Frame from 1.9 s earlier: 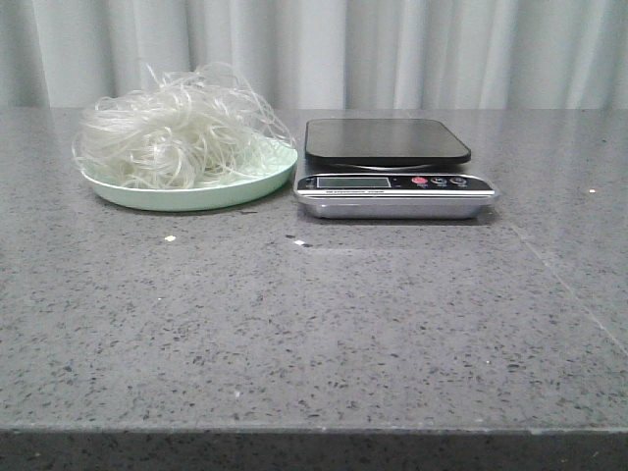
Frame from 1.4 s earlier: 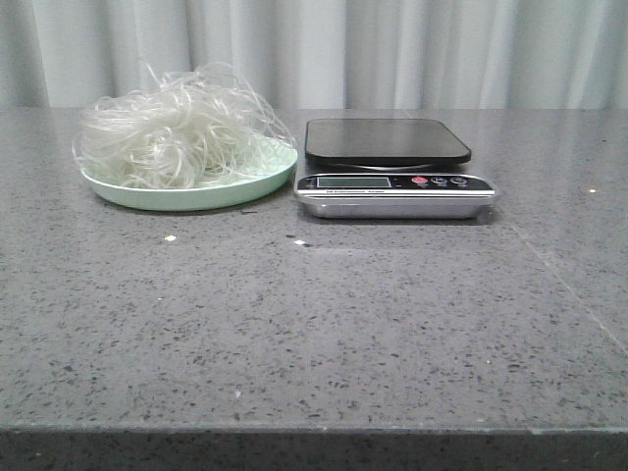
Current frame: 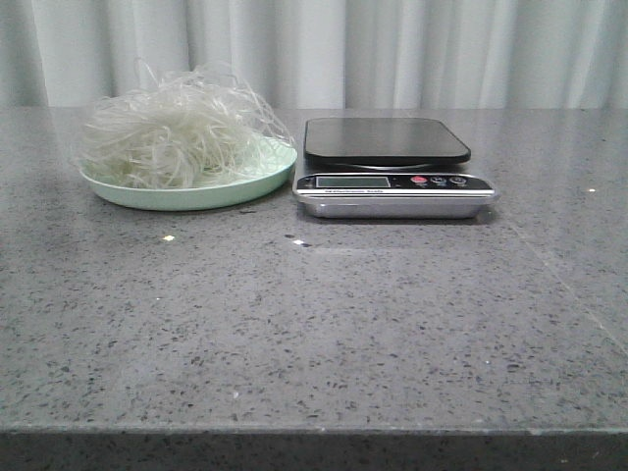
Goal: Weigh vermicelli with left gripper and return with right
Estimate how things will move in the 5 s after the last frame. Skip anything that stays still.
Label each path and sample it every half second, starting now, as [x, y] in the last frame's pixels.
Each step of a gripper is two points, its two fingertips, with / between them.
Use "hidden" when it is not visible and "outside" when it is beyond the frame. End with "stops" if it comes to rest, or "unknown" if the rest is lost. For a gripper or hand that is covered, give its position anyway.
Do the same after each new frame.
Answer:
white vermicelli bundle: [181, 133] [179, 136] [183, 124] [296, 62] [373, 55] [388, 95] [391, 103] stops
left gripper: outside [132, 120]/[220, 153] [154, 100]/[217, 130] outside outside outside outside outside outside outside outside

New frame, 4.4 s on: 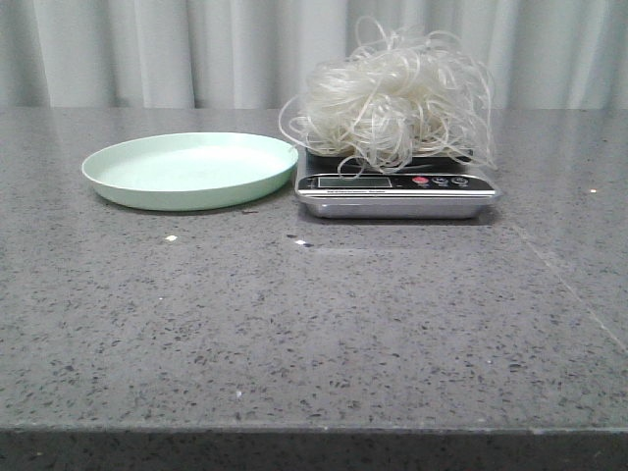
white vermicelli bundle: [391, 103] [391, 103] [391, 103] [391, 103] [392, 103] [394, 104] [386, 116] [298, 56] [231, 48] [193, 109] [179, 133]
right gripper: outside outside outside outside outside [374, 15]/[451, 18] [369, 99]/[416, 95] outside outside [193, 0]/[259, 4] outside

